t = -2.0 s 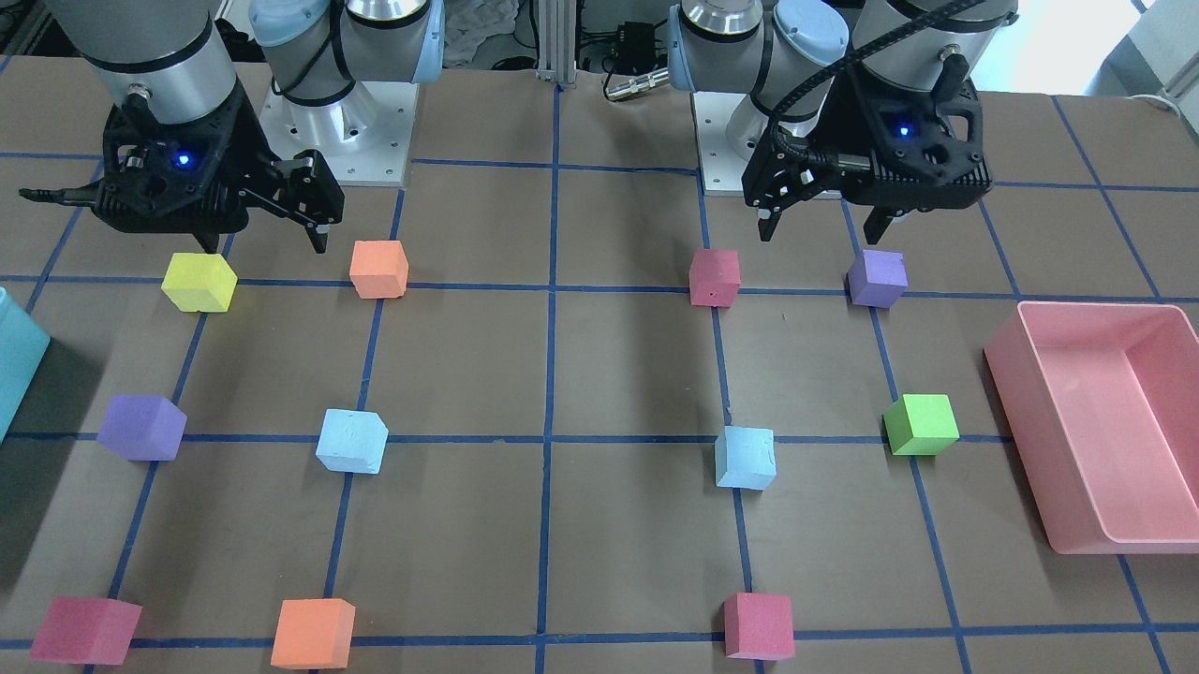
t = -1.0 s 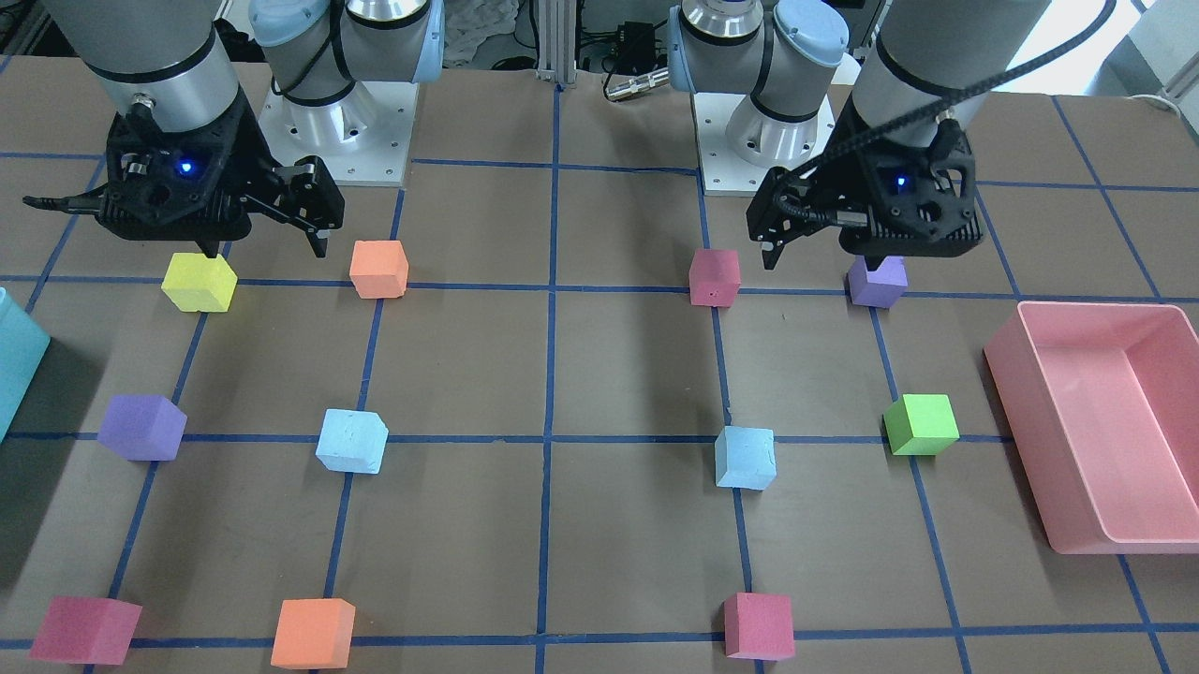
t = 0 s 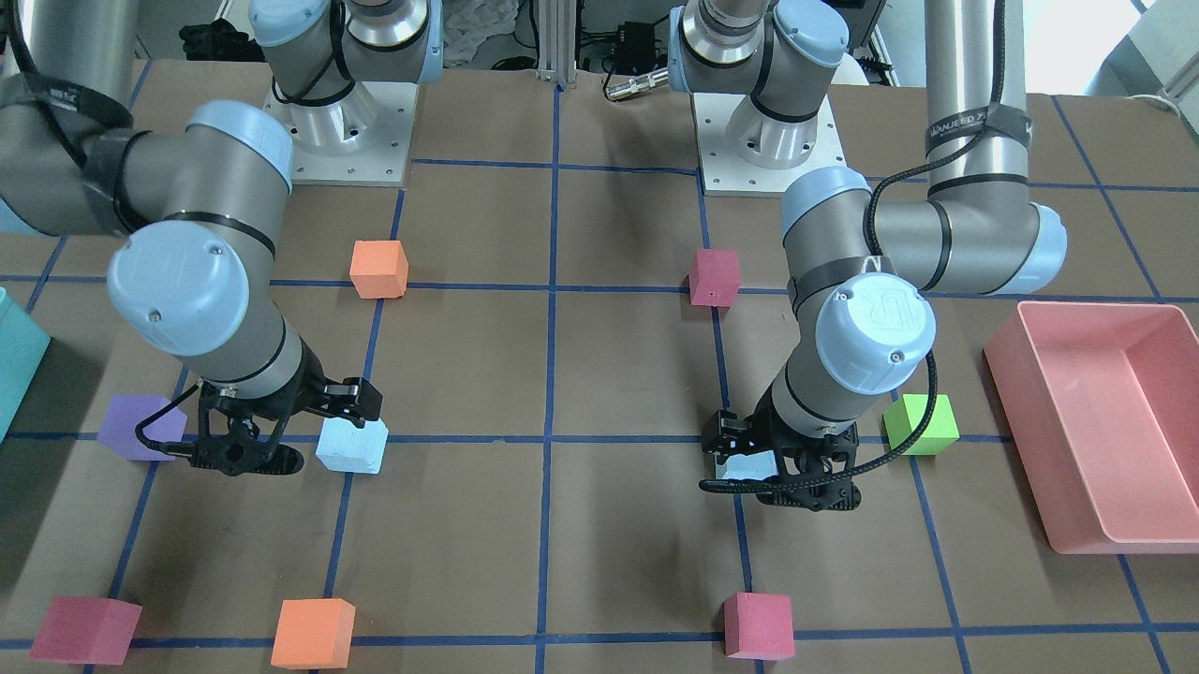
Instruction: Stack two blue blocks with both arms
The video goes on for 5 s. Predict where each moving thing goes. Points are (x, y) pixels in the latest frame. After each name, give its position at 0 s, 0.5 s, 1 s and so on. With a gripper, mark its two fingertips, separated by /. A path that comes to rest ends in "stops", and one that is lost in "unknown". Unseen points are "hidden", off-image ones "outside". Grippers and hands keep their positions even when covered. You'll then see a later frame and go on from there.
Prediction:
light blue block: (352, 440) (352, 440) (352, 440) (388, 441) (426, 436) (470, 411) (513, 387) (541, 371) stops
light blue block: (746, 457) (746, 457) (746, 457) (746, 454) (746, 449) (746, 442) (747, 434) (733, 423) (691, 408) (649, 392) (626, 384)
robot's left gripper: (796, 463)/(722, 457) (785, 465)/(715, 459) (779, 467)/(712, 461) (760, 464)/(718, 460) (755, 452)/(718, 448) (765, 436)/(725, 432) (771, 436)/(730, 431) (771, 430)/(730, 425) (760, 421)/(719, 416) (702, 408)/(661, 402) (606, 370)/(566, 367)
robot's right gripper: (359, 417)/(279, 411) (378, 443)/(307, 433) (381, 454)/(320, 446) (381, 468)/(338, 464) (472, 439)/(430, 437) (551, 393)/(512, 391) (559, 378)/(521, 377) (571, 376)/(508, 373) (546, 379)/(478, 374) (434, 359)/(354, 360) (337, 314)/(249, 312)

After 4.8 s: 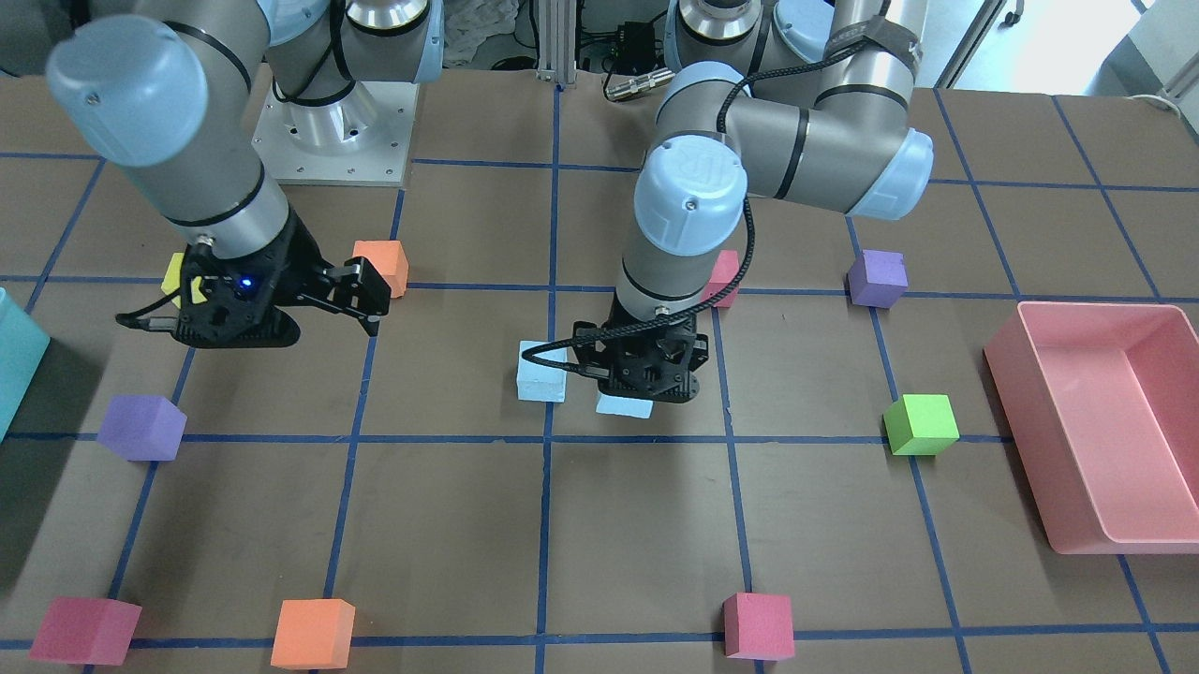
light blue block: (626, 384) hidden hidden (540, 344) stops
robot's left gripper: (647, 388)/(606, 384) (577, 353)/(538, 350) (560, 343)/(521, 341) (557, 348)/(519, 345) (556, 350)/(518, 347) (555, 356)/(517, 352) (561, 357)/(510, 352) (573, 353)/(508, 347) (665, 352)/(588, 342) (796, 303)/(710, 292) (897, 258)/(801, 247)
robot's right gripper: (372, 330)/(287, 332) (310, 301)/(216, 297) (302, 278)/(201, 275) (311, 264)/(211, 263) (309, 261)/(209, 259) (313, 251)/(215, 249) stops

